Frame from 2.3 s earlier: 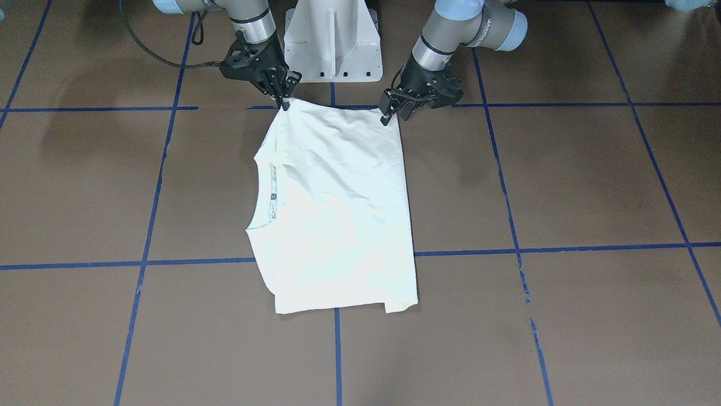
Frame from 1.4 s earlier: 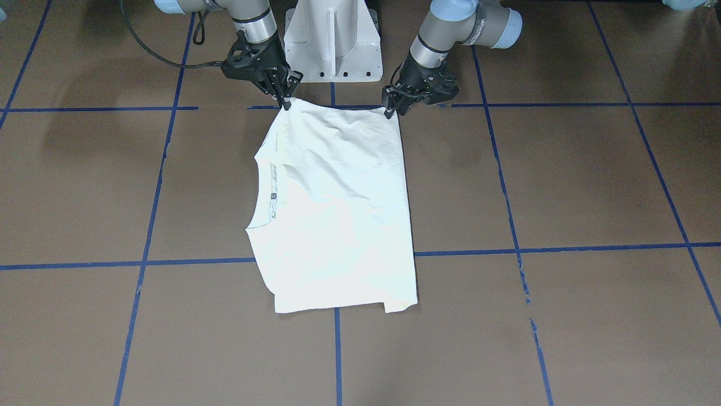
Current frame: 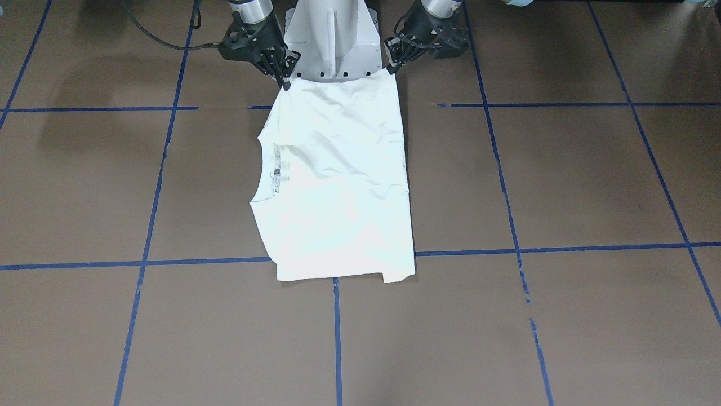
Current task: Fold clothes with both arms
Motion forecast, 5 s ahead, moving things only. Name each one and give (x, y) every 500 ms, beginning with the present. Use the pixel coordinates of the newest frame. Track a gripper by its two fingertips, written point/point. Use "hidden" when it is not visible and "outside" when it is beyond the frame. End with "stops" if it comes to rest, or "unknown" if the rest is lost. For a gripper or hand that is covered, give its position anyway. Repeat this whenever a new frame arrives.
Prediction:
white T-shirt: (337, 182) (338, 190) (338, 199) (339, 209) (339, 218) stops
robot's left gripper: (390, 75)/(389, 75) (389, 93)/(389, 93) (410, 163)/(410, 163) (414, 210)/(413, 210) (414, 235)/(414, 235) (416, 250)/(411, 250) (426, 231)/(426, 231) (407, 212)/(407, 212) (398, 201)/(398, 201) (394, 175)/(394, 175) (394, 161)/(394, 160)
robot's right gripper: (288, 91)/(286, 90) (286, 99)/(284, 99) (281, 153)/(279, 152) (277, 194)/(275, 194) (277, 220)/(275, 219) (275, 235)/(273, 234) stops

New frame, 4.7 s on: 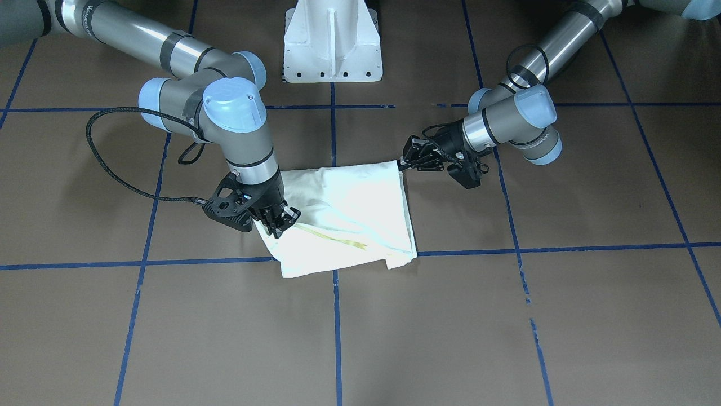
robot's left gripper: (393, 169)/(393, 169) (400, 154)/(400, 153) (397, 163)/(397, 163) (368, 174)/(368, 174) (374, 173)/(374, 173) (390, 174)/(390, 174) (399, 168)/(399, 168) (424, 147)/(424, 147) (521, 146)/(521, 145) (661, 155)/(661, 155) outside
robot's right gripper: (278, 236)/(276, 235) (278, 236)/(276, 235) (282, 240)/(266, 234) (280, 238)/(243, 223) (279, 237)/(242, 223) (280, 237)/(243, 222) (281, 236)/(244, 221) (269, 234)/(232, 220) (176, 227)/(134, 218) (9, 216)/outside outside

